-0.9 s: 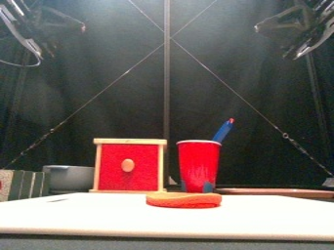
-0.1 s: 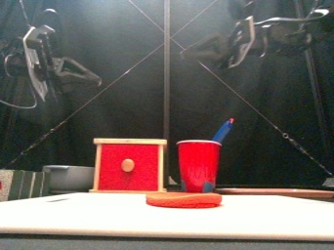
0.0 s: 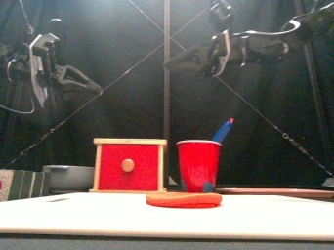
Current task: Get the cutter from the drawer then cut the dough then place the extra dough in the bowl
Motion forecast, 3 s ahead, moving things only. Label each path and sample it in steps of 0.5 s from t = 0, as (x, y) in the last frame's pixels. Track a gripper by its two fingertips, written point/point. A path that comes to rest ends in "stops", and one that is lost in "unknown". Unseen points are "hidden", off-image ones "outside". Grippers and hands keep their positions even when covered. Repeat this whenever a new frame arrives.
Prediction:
robot's left gripper: (95, 92)/(95, 92) (105, 114)/(105, 114) (112, 131)/(117, 122) (103, 154)/(121, 130) (110, 165)/(129, 142) (116, 169)/(135, 147) (117, 168)/(132, 150)
robot's right gripper: (165, 69)/(165, 70) (127, 114)/(127, 114) (126, 139)/(126, 139) (125, 141)/(125, 141) stops

